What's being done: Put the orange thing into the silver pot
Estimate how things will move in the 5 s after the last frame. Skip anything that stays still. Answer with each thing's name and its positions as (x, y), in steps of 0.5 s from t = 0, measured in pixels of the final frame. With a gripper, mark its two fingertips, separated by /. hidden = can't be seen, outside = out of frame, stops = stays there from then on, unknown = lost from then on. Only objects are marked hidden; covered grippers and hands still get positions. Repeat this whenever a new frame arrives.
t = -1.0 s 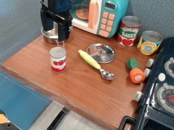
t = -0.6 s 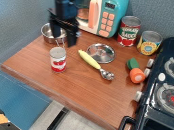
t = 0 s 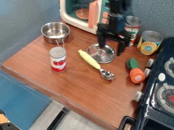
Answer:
orange toy carrot with green top: (136, 71) (136, 71) (136, 71) (131, 69) (127, 67) (113, 49) (85, 23) (54, 5) (49, 13) (52, 24) (54, 30)
black robot gripper: (101, 48)/(119, 55) (118, 56)/(136, 61) (128, 64)/(146, 68) (128, 61)/(141, 65) (129, 59)/(137, 62) (119, 42)/(124, 44) (109, 26)/(113, 27) outside (53, 6)/(57, 8) (52, 17)/(57, 19) (52, 24)/(58, 25)

